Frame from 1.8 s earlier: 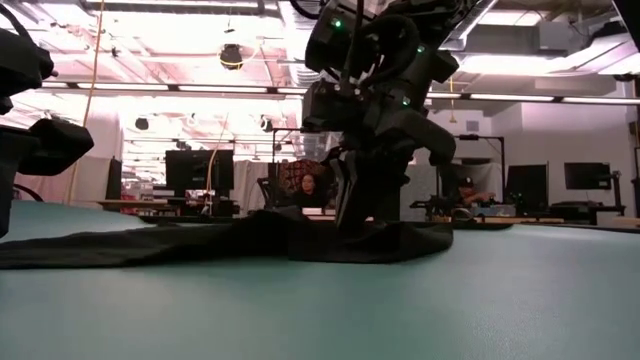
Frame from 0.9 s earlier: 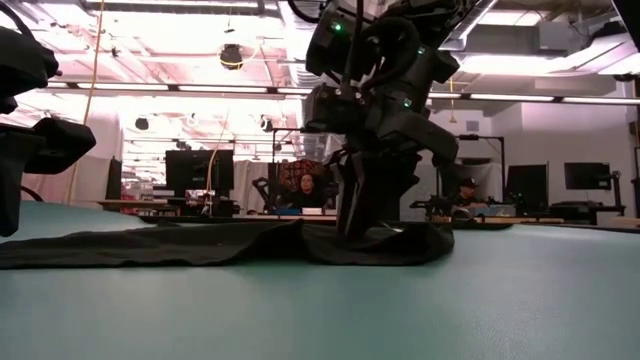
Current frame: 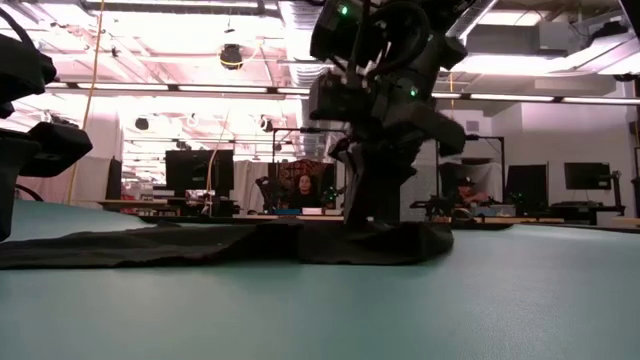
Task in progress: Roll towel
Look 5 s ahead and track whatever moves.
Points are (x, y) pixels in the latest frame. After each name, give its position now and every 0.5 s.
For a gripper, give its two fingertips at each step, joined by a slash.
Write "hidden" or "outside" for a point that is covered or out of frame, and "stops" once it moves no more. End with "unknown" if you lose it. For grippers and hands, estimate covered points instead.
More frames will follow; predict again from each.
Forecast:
dark towel: (240, 244) (248, 233) (248, 234) (253, 233) (257, 231) (262, 230) (265, 231) (266, 233) stops
robot's left gripper: (3, 238)/outside outside (67, 185)/(61, 186) (20, 295)/(20, 295) (9, 304)/(9, 304) (10, 303)/(10, 303) (10, 303)/(10, 303) (9, 303)/(9, 303) (14, 303)/(14, 303) stops
robot's right gripper: (347, 221)/(346, 221) (360, 190)/(359, 190) (358, 193)/(357, 193) (359, 193)/(358, 193) (400, 202)/(398, 202) (395, 164)/(393, 163) (405, 137)/(398, 138) (410, 157)/(396, 157) (412, 144)/(380, 154) (413, 171)/(380, 181) (411, 182)/(397, 186)

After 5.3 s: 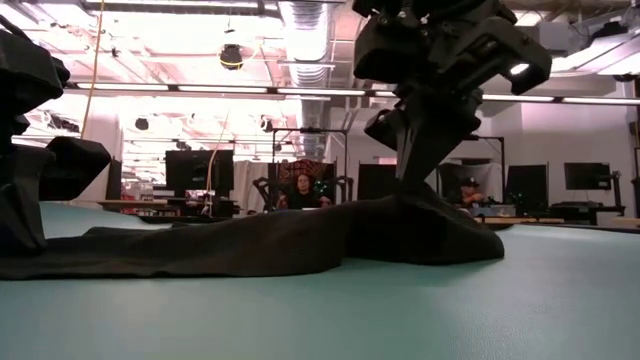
dark towel: (266, 237) (274, 238) (284, 241) (285, 241) (283, 241) (281, 241) (282, 242) (285, 236) (301, 229) (285, 212) (286, 206)
robot's left gripper: (15, 302)/(15, 302) (3, 302)/(3, 302) outside outside outside outside outside outside outside (93, 129)/(93, 129) (158, 120)/(158, 120)
robot's right gripper: (406, 183)/(405, 183) (459, 198)/(458, 198) (473, 201)/(473, 201) (491, 200)/(490, 200) (491, 199)/(490, 199) (481, 196)/(480, 196) (483, 195)/(482, 195) (513, 147)/(512, 148) (525, 134)/(525, 134) (445, 118)/(445, 118) (413, 124)/(413, 124)

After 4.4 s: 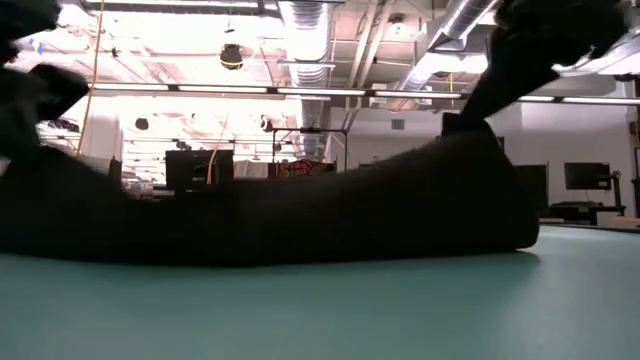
dark towel: (285, 213) (286, 207) (286, 201) (287, 195) (287, 204) (286, 213) (291, 231) stops
robot's left gripper: (59, 159)/(59, 159) (152, 115)/(152, 115) (168, 115)/(168, 115) (177, 114)/(177, 114) (180, 137)/(180, 137) (188, 151)/(189, 155) (187, 163)/(188, 178) (233, 101)/(229, 100) (248, 117)/(245, 116) (251, 124)/(246, 121) (244, 141)/(239, 140)
robot's right gripper: (455, 122)/(455, 121) (416, 128)/(416, 128) (413, 122)/(413, 122) (413, 126)/(413, 126) (410, 148)/(410, 148) (410, 172)/(412, 170) (414, 180)/(423, 174) (386, 139)/(394, 134) (455, 199)/(475, 197) (453, 231)/(489, 226) (448, 252)/(487, 249)

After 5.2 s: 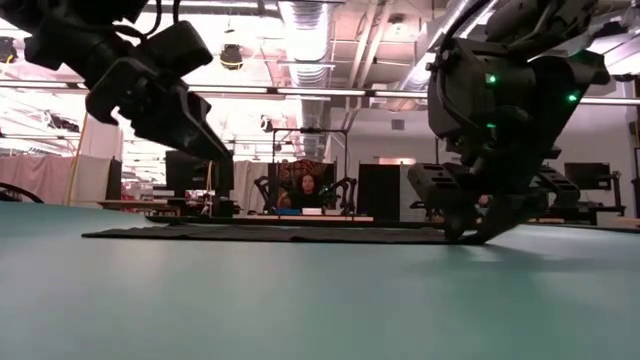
dark towel: (288, 235) (289, 232) (279, 225) (256, 221) (234, 218) (225, 216) (220, 214) (217, 213) (211, 220) (202, 230) (202, 230)
robot's left gripper: (236, 155)/(231, 155) (231, 163)/(226, 163) (218, 179)/(214, 182) (185, 203)/(179, 207) (157, 199)/(151, 203) (150, 203)/(144, 208) (150, 203)/(144, 207) (150, 203)/(144, 207) (152, 202)/(146, 206) (176, 184)/(171, 185) (142, 209)/(137, 212)
robot's right gripper: (455, 253)/(486, 251) (447, 231)/(450, 231) (337, 149)/(338, 149) (272, 149)/(273, 149) (248, 136)/(249, 136) (237, 123)/(238, 123) (230, 106)/(231, 107) (227, 115)/(230, 116) (220, 115)/(235, 126) (253, 168)/(275, 173) (268, 185)/(288, 186)

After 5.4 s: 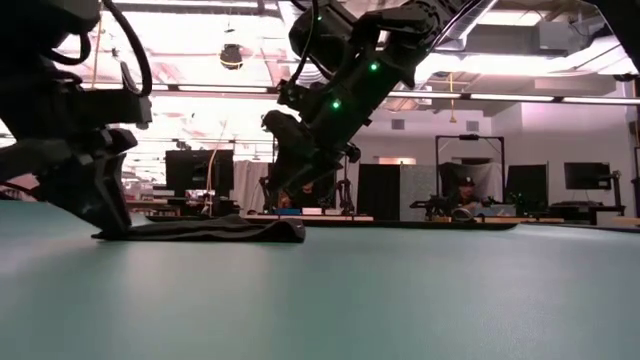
robot's left gripper: (136, 229)/(131, 234) (142, 214)/(141, 217) (132, 218)/(132, 218) (121, 203)/(105, 215) (125, 213)/(108, 230) (130, 214)/(120, 226) (126, 229)/(115, 243) (123, 229)/(116, 239) (130, 221)/(130, 221) (139, 203)/(139, 203) (144, 212)/(144, 212)
robot's right gripper: (268, 185)/(289, 185) (265, 184)/(286, 185) (266, 187)/(287, 187) (275, 198)/(294, 196) (279, 205)/(299, 203) (279, 205)/(299, 203) (280, 206)/(300, 204) (280, 206)/(299, 204) (279, 206)/(299, 204) (279, 206)/(299, 204) (263, 194)/(281, 191)

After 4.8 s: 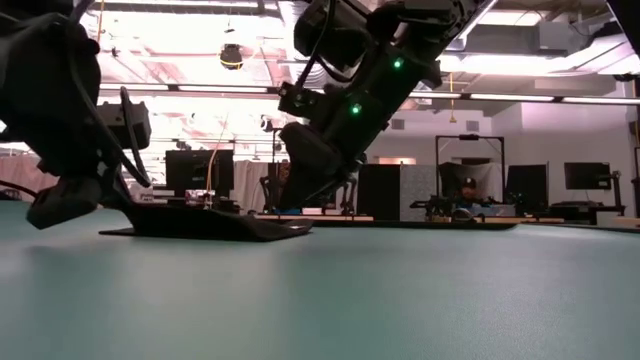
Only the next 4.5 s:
robot's left gripper: (136, 211)/(136, 211) (145, 209)/(145, 210) (145, 209)/(145, 209) (148, 209)/(148, 209) (152, 203)/(152, 203) (138, 208)/(138, 208) (130, 199)/(128, 206) (146, 169)/(148, 174) (214, 175)/(212, 178) (225, 213)/(219, 223)
robot's right gripper: (277, 206)/(293, 201) (260, 198)/(277, 195) (257, 222)/(264, 219) (259, 225)/(262, 224) (266, 237)/(269, 236) stops

